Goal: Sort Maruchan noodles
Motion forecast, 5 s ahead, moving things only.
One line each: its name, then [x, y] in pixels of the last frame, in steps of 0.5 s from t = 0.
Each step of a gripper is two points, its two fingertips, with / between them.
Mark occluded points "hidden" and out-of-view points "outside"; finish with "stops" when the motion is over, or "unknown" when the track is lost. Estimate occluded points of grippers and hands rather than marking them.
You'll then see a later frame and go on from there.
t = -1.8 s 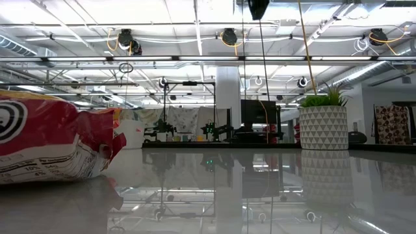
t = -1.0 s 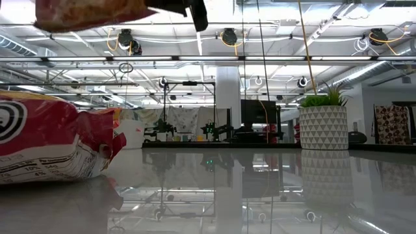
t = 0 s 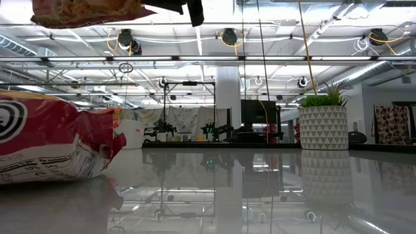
red and yellow Maruchan roast beef noodle packet: [88, 8] [64, 18] hidden hidden hidden hidden hidden hidden hidden hidden [45, 83]
red and yellow Maruchan roast beef noodle packet: [49, 138] [49, 138] [51, 138] [51, 138] [51, 138] [51, 138] [55, 138] [56, 138] stops
robot's right gripper: outside outside outside [55, 23]/[78, 38] [61, 114]/[77, 100] [63, 146]/[78, 136] [31, 159]/[42, 153] [48, 133]/[62, 129] [39, 167]/[53, 160] [49, 155]/[50, 155] [78, 59]/[78, 59]

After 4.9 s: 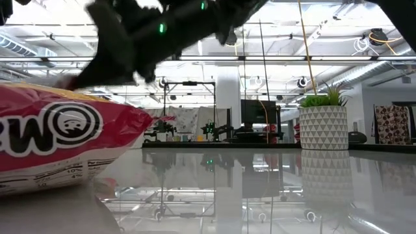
red and yellow Maruchan roast beef noodle packet: [36, 99] [81, 18] [162, 5] [180, 4] [174, 8] [180, 10] [180, 10] hidden hidden hidden hidden
robot's left gripper: outside outside outside outside/[144, 14] outside/[161, 28] outside/[165, 17] outside/[163, 10] outside outside outside outside
robot's right gripper: [75, 83]/[75, 83] [136, 5]/[136, 5] outside [221, 6]/[221, 6] [217, 20]/[217, 20] [217, 21]/[217, 21] [217, 18]/[218, 23] outside outside outside outside

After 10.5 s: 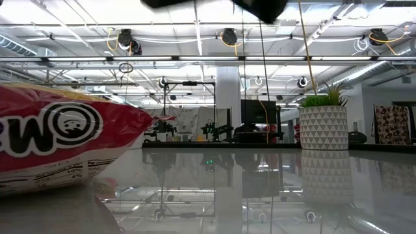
red and yellow Maruchan roast beef noodle packet: [58, 136] [58, 136] [42, 141] [46, 146] [118, 63] [151, 24] [157, 16] [121, 4] [133, 10] [143, 17] [144, 21]
robot's left gripper: outside outside outside outside outside outside outside outside outside [139, 19]/outside [131, 11]/outside
robot's right gripper: outside [106, 7]/[169, 112] [14, 165]/[94, 203] [72, 150]/[79, 155] [139, 5]/[139, 6] outside outside outside outside outside outside

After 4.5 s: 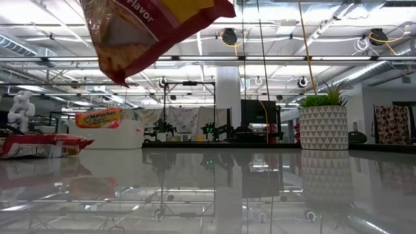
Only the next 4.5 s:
red and yellow Maruchan roast beef noodle packet: [143, 17] [144, 21] [147, 25] hidden hidden hidden hidden hidden hidden hidden
robot's left gripper: [139, 19]/outside [131, 11]/outside [130, 7]/outside outside outside outside outside outside outside outside

